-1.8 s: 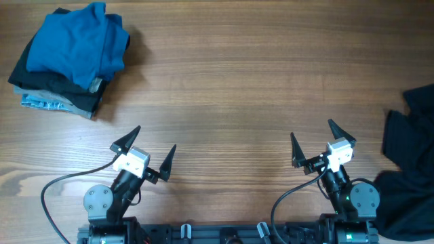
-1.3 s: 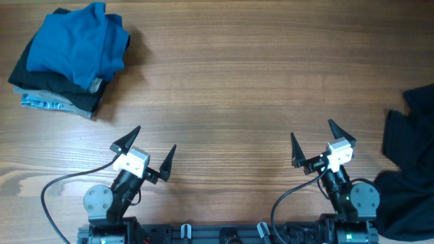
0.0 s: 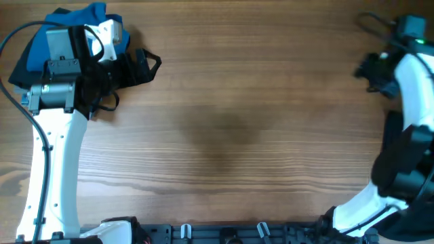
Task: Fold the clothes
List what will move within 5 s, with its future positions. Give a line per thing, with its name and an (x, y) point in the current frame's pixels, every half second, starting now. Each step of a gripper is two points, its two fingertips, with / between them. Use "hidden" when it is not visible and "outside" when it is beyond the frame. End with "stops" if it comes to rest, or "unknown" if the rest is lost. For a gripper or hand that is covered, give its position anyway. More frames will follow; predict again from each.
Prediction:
black polo shirt: (415, 169) (414, 169) (294, 104) (249, 94) (250, 94) (306, 95) (306, 95) (281, 101) (282, 101) (265, 104) (263, 103)
robot's left gripper: (132, 68)/(160, 61) (135, 74)/(161, 67) (95, 83)/(123, 70) (135, 78)/(168, 77) (139, 70)/(173, 71) (151, 75)/(183, 76) (227, 124)/(238, 128) (178, 119)/(184, 119) (192, 64)/(199, 63) (161, 86)/(161, 86) (160, 75)/(165, 74)
robot's right gripper: (361, 77)/(381, 89) (391, 109)/(397, 116) (173, 111)/(181, 106) (319, 76)/(336, 87) (334, 110)/(335, 111) (396, 81)/(410, 99) (360, 81)/(373, 97) (354, 120)/(369, 137) (364, 100)/(379, 120) (345, 104)/(362, 123) (353, 139)/(362, 147)

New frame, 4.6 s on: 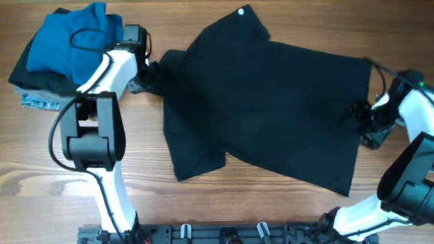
black polo shirt: (261, 104) (264, 103) (276, 104) (279, 104) (279, 104) (279, 103) (284, 90) (284, 84) (281, 83) (279, 85) (274, 96)
robot's left gripper: (153, 87)/(154, 87) (159, 76)/(165, 75) (154, 92)/(162, 91) (194, 164)/(205, 163) (207, 183)/(207, 183) (206, 169)/(207, 169) (212, 111)/(212, 111) (208, 80)/(208, 80) (182, 78)/(210, 73) (189, 111)/(202, 112) (182, 115)/(182, 115)
robot's right gripper: (340, 122)/(358, 141) (356, 140)/(358, 142) (378, 127)/(393, 148) (363, 159)/(375, 185) (359, 170)/(371, 195) (369, 182)/(369, 182) (382, 138)/(382, 139) (387, 119)/(388, 121) (375, 104)/(388, 132) (361, 124)/(375, 150) (365, 141)/(365, 142)

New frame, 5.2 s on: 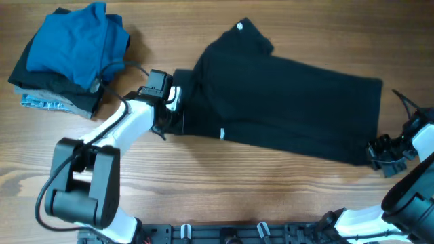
black polo shirt: (273, 100) (270, 104) (271, 104) (271, 106) (244, 120) stops
robot's left gripper: (178, 126)/(180, 127) (176, 50)/(196, 53) (170, 122)/(191, 122) (176, 145)/(177, 145) (140, 167)/(162, 161) (190, 40)/(209, 42) (208, 46)/(229, 53) (215, 54)/(215, 54) (212, 49)/(212, 49) (210, 53)/(210, 53) (196, 64)/(196, 64)
robot's right gripper: (366, 163)/(367, 165) (384, 88)/(395, 101) (374, 92)/(387, 107) (374, 98)/(387, 113) (377, 95)/(390, 110) (380, 89)/(394, 104) (380, 89)/(394, 105) (376, 84)/(392, 95) (350, 82)/(365, 89) (344, 85)/(348, 86) (352, 87)/(352, 87)

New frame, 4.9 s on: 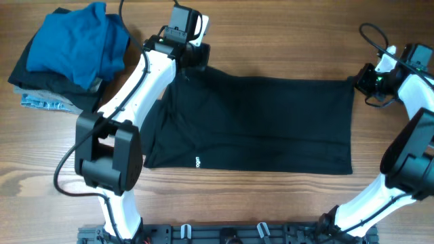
black polo shirt: (243, 120) (243, 135) (240, 139) (238, 138) (237, 137) (240, 136) (255, 134) (243, 134) stops
robot's left gripper: (200, 54)/(200, 54) (183, 101)/(183, 101) (171, 117)/(174, 118) (175, 119)/(177, 119) (137, 97)/(162, 97) (139, 103)/(160, 103) (132, 105)/(152, 106) (131, 105)/(153, 105) (130, 100)/(154, 101) stops
robot's right gripper: (351, 80)/(352, 81) (354, 114)/(355, 114) (355, 131)/(355, 131) (344, 121)/(358, 131) (346, 137)/(361, 153) (339, 139)/(340, 139) (334, 113)/(335, 113) (273, 122)/(284, 125) (287, 150)/(287, 150) (273, 106)/(282, 107) (271, 107)/(286, 107)

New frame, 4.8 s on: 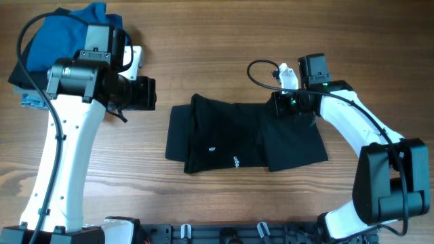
robot's left gripper: (130, 98)/(155, 99) (130, 98)/(155, 99) (133, 101)/(156, 101) (140, 104)/(160, 104) (141, 105)/(160, 105) (142, 105)/(161, 105) (139, 108)/(164, 107) (136, 109)/(172, 107) (141, 106)/(176, 103) (162, 122)/(190, 117) (195, 130)/(216, 131)
robot's right gripper: (266, 107)/(266, 107) (270, 118)/(280, 117) (282, 119)/(286, 120) (264, 154)/(280, 156) (264, 151)/(280, 151) (273, 152)/(273, 152) (255, 140)/(274, 136) (263, 113)/(289, 114) (262, 118)/(286, 119) (284, 114)/(310, 123) (284, 115)/(310, 123)

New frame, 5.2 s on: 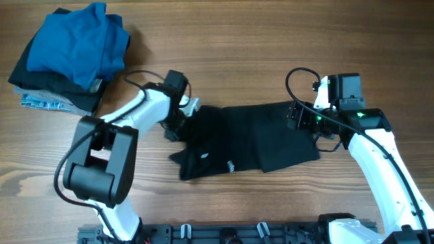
black polo shirt: (246, 139) (234, 129) (238, 129) (239, 129) (239, 128) (241, 122) (243, 117) (249, 115) (212, 91) (111, 30) (75, 44)
robot's left gripper: (199, 141)/(199, 141) (219, 108)/(220, 108) (206, 113)/(219, 113) (202, 130)/(219, 130) (203, 135)/(216, 135) (224, 150)/(224, 150) (199, 98)/(206, 94) (212, 132)/(233, 117) (232, 127)/(233, 126) (99, 24)/(100, 23) (53, 74)/(64, 50)
robot's right gripper: (285, 115)/(309, 123) (284, 113)/(309, 120) (269, 118)/(293, 120) (277, 143)/(288, 148) (269, 150)/(270, 150) (284, 115)/(289, 117) (255, 116)/(260, 115) (262, 124)/(266, 125) (268, 124)/(272, 125) (276, 105)/(280, 106) (273, 113)/(280, 114)

